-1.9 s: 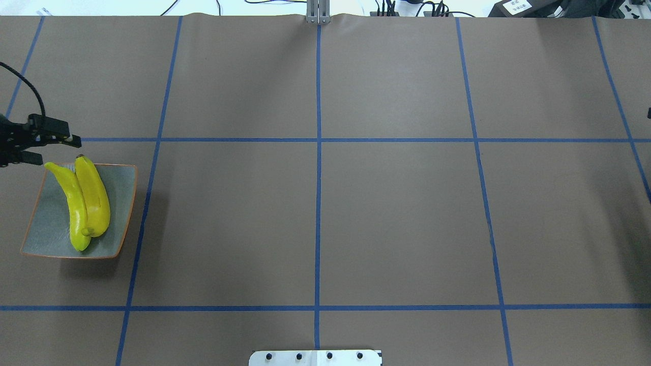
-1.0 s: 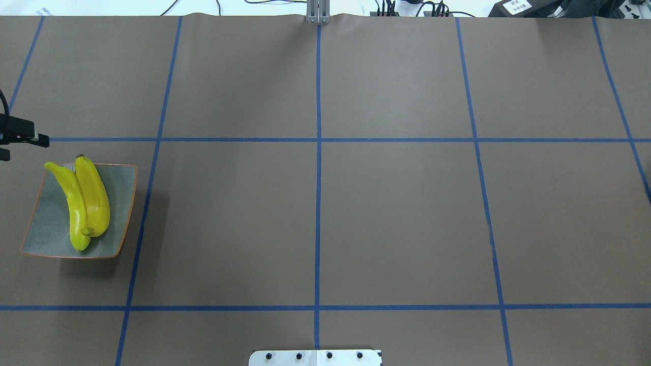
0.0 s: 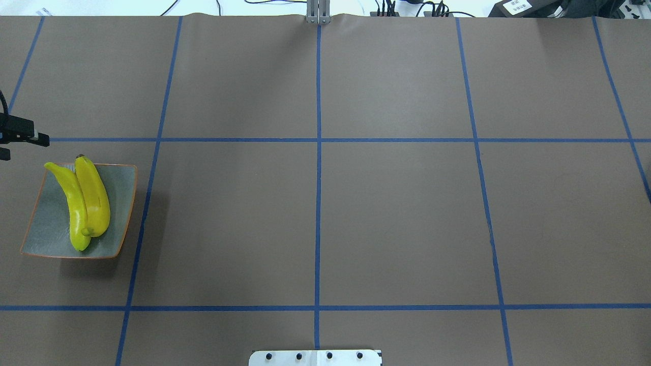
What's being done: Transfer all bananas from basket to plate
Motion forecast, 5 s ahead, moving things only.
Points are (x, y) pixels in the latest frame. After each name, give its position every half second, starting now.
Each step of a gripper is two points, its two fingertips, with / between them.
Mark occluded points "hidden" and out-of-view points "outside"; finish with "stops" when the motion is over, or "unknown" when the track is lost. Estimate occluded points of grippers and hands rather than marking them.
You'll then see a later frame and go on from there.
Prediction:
yellow banana: hidden hidden hidden hidden hidden hidden hidden hidden (573, 85) (523, 84) (446, 89)
robot's left gripper: (11, 154)/(48, 142) (11, 154)/(48, 142) (11, 154)/(47, 142) (12, 155)/(48, 143) (8, 154)/(43, 142) (6, 153)/(41, 140) (9, 151)/(43, 137) (39, 126)/(72, 106) (125, 98)/(155, 72) (213, 99)/(246, 71) (273, 103)/(307, 75)
robot's right gripper: outside outside outside outside outside outside outside outside (629, 114)/(639, 120) (513, 92)/(524, 101) (439, 102)/(452, 113)

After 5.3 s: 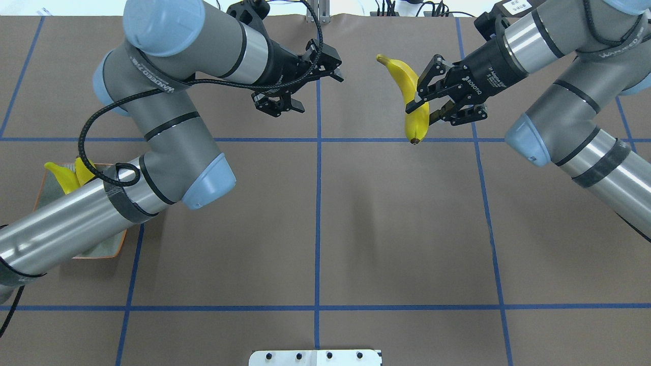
yellow banana: (411, 98) (389, 110) (372, 117) (365, 115) (359, 114) (357, 113) (355, 113) (340, 117) (227, 146) (179, 162) (136, 180)
robot's left gripper: (303, 106)/(339, 79) (327, 105)/(364, 77) (336, 101)/(370, 71) (342, 101)/(375, 72) (349, 101)/(376, 77) (359, 97)/(374, 82) (358, 97)/(374, 82) (317, 113)/(331, 100) (226, 136)/(239, 123) (170, 153)/(186, 144) (127, 169)/(146, 164)
robot's right gripper: (408, 112)/(422, 124) (378, 126)/(392, 139) (366, 131)/(380, 146) (357, 127)/(371, 142) (350, 122)/(364, 137) (349, 120)/(362, 135) (347, 112)/(370, 140) (395, 103)/(420, 139) (464, 81)/(485, 113) (517, 90)/(540, 114) (525, 90)/(548, 112)

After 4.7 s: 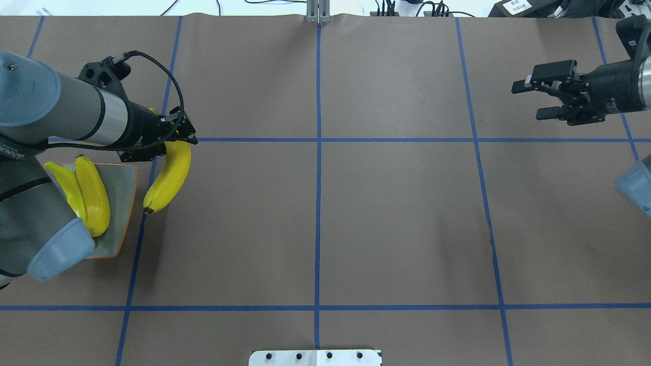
yellow banana: (171, 166) (120, 186) (107, 189) (97, 190) (98, 192) (102, 194) stops
robot's left gripper: (157, 157)/(175, 149) (121, 173)/(140, 168) (115, 176)/(134, 171) (102, 173)/(121, 168) (100, 174)/(118, 168) (99, 174)/(118, 169) (97, 175)/(121, 168) (87, 176)/(127, 164) (63, 172)/(106, 158) (45, 163)/(89, 150) (48, 161)/(91, 148)
robot's right gripper: (522, 91)/(545, 114) (525, 90)/(549, 112) (523, 90)/(547, 112) (521, 90)/(545, 112) (515, 94)/(540, 115) (514, 95)/(538, 116) (513, 95)/(537, 116) (514, 96)/(538, 117) (530, 108)/(555, 126) (593, 117)/(623, 127) outside

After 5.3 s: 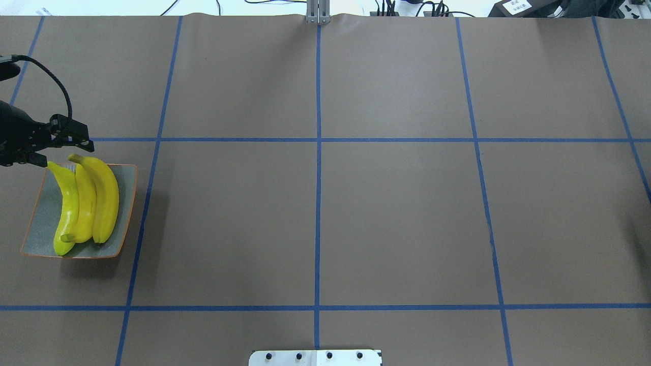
robot's left gripper: (49, 161)/(92, 148) (49, 160)/(93, 147) (48, 160)/(92, 146) (49, 159)/(92, 144) (50, 159)/(93, 143) (57, 154)/(99, 136) (61, 151)/(103, 133) (64, 150)/(106, 131) (73, 149)/(114, 128) (88, 143)/(128, 119) (135, 117)/(172, 89)

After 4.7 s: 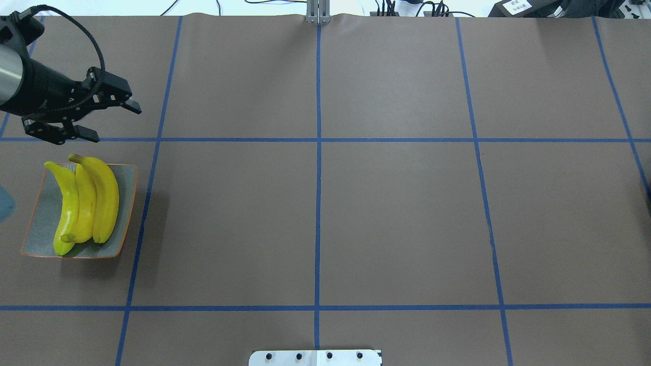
curved yellow banana: hidden hidden (639, 102) (571, 90) (501, 88) (448, 104) (413, 114) (390, 118) (385, 122) (378, 125) (370, 122)
robot's left gripper: (101, 135)/(140, 109) (148, 109)/(185, 81) (188, 91)/(219, 59) (226, 73)/(258, 40) (269, 72)/(301, 42) (297, 80)/(328, 52) (324, 93)/(355, 67) (336, 104)/(365, 77) (342, 107)/(370, 80) (348, 113)/(377, 86) (357, 122)/(386, 96)
robot's right gripper: outside outside (646, 138)/outside (567, 127)/(581, 125) (503, 126)/(517, 125) (457, 148)/(470, 150) (421, 156)/(435, 160) (402, 159)/(415, 163) (398, 162)/(412, 166) (390, 167)/(404, 171) (382, 163)/(396, 167)

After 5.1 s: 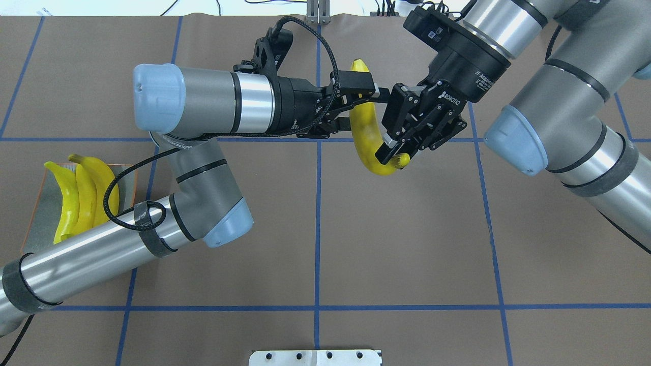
curved yellow banana: (369, 122) (368, 120) (369, 119) (333, 123) (267, 131) (188, 145) (83, 172) (42, 189) (29, 197) (30, 199) (36, 198)
robot's left gripper: (358, 123)/(388, 97) (371, 122)/(391, 105) (373, 121)/(388, 108) (364, 122)/(378, 110) (301, 135)/(312, 124) (197, 141)/(205, 131) (102, 171)/(111, 162) (50, 191)/(61, 183) (39, 199)/(50, 191) (39, 199)/(52, 192) (45, 197)/(57, 190)
robot's right gripper: (381, 162)/(395, 166) (380, 162)/(394, 166) (381, 162)/(396, 166) (399, 133)/(432, 145) (438, 111)/(472, 120) (466, 106)/(504, 111) (478, 99)/(518, 105) stops

